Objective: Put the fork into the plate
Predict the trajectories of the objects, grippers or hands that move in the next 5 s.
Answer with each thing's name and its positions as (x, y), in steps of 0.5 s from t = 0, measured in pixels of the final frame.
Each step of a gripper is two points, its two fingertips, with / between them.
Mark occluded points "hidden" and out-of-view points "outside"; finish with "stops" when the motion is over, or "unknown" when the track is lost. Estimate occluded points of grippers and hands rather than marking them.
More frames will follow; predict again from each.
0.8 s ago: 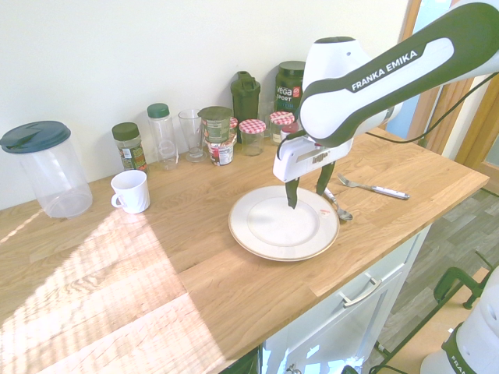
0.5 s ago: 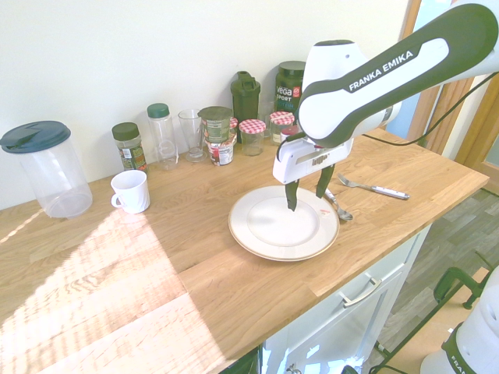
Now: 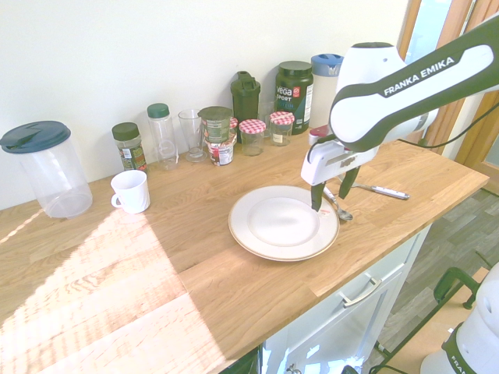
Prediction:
fork with white handle: (374, 188) (374, 188) (374, 188) (374, 188) (374, 188) (374, 189) (374, 189) (373, 189) (359, 184) (338, 176) (317, 168)
gripper: (339, 194)/(315, 206) (367, 179)/(346, 190) (392, 174)/(376, 188) (405, 185)/(394, 199) (402, 184)/(392, 199) (398, 189)/(389, 201) (394, 194)/(391, 198) (392, 194)/(391, 196) (394, 185)/(393, 187) (384, 166)/(383, 168) (337, 174)/(336, 176)

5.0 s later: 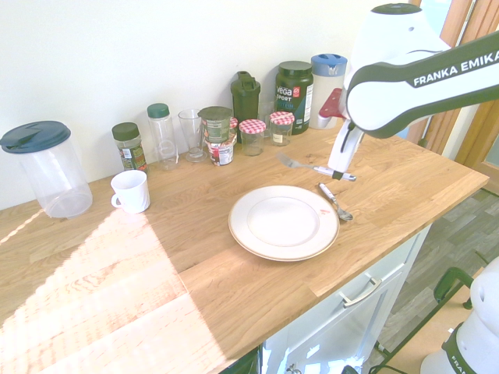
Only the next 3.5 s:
fork with white handle: (317, 168) (302, 180) (286, 191) (274, 201) (272, 207) (270, 211) stops
gripper: (337, 174)/(336, 176) (314, 190)/(313, 193) (306, 196)/(305, 199) (297, 201)/(296, 204) (294, 205)/(293, 208) (291, 211)/(290, 214) (289, 211)/(289, 214) (291, 206)/(288, 217)

